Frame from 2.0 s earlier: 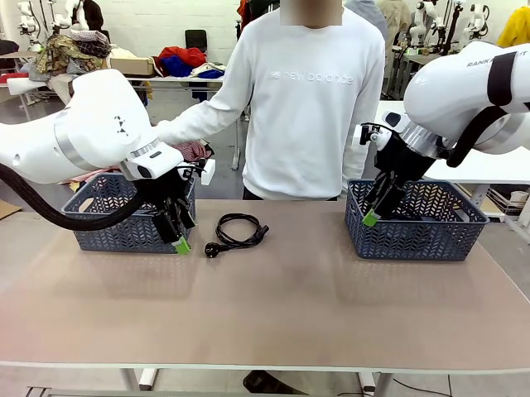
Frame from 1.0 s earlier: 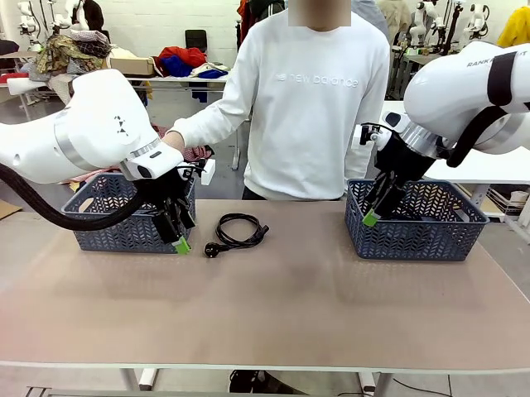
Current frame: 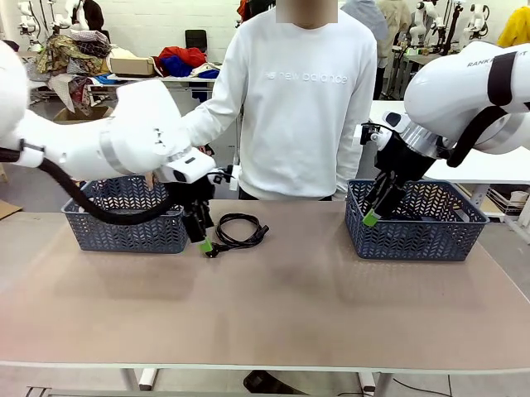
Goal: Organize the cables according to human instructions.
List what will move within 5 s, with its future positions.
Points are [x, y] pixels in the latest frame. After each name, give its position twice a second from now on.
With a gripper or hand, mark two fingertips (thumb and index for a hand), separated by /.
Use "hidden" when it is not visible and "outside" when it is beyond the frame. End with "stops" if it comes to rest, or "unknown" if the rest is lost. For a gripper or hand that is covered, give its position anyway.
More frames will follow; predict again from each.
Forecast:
robot's left gripper: [208, 250]/[212, 227] [229, 248]/[227, 226] [235, 245]/[232, 223] [236, 245]/[233, 224] [238, 246]/[235, 226] [244, 247]/[242, 227] [246, 251]/[244, 231] [245, 255]/[243, 235] [244, 258]/[243, 238] [244, 259]/[243, 243] [244, 258]/[243, 249]

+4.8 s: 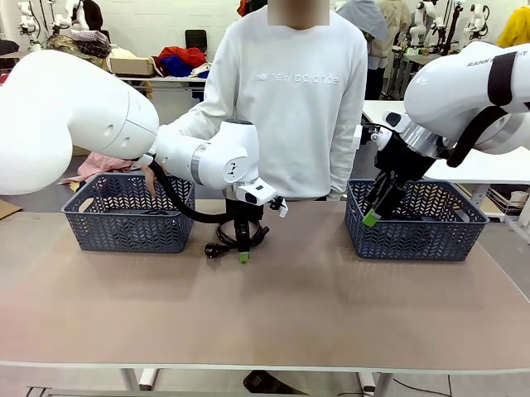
coiled black power cable: [238, 234] [239, 238] [241, 238] [244, 226] [244, 200] [226, 172] [192, 161] [155, 162] [142, 175] [139, 183] [140, 193]
hand on the left: [161, 180]/[154, 198] [161, 180]/[154, 198] [162, 176]/[156, 191] [163, 170]/[157, 181] outside outside outside outside outside outside outside
robot's left gripper: [244, 260]/[242, 247] [244, 255]/[243, 250] [245, 253]/[245, 250] [252, 237]/[252, 234] [251, 211]/[252, 208] [227, 177]/[228, 174] [187, 162]/[190, 160] [155, 170]/[157, 167] [143, 181]/[145, 178] [136, 192]/[138, 189] [137, 197]/[139, 193]

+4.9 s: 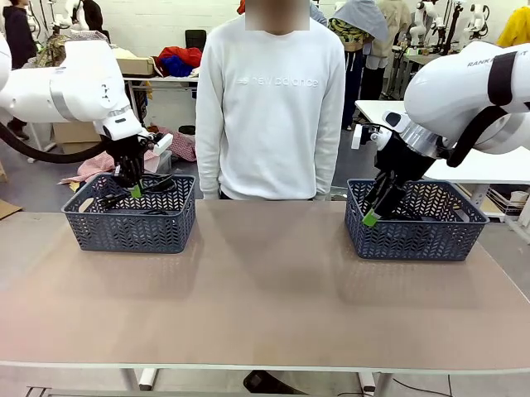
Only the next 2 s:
coiled black power cable: [140, 189] [141, 206] [142, 217] stops
robot's left gripper: [137, 196]/[139, 193] [139, 199]/[143, 192] [137, 200]/[146, 185] [135, 194]/[147, 178] [139, 190]/[150, 174]

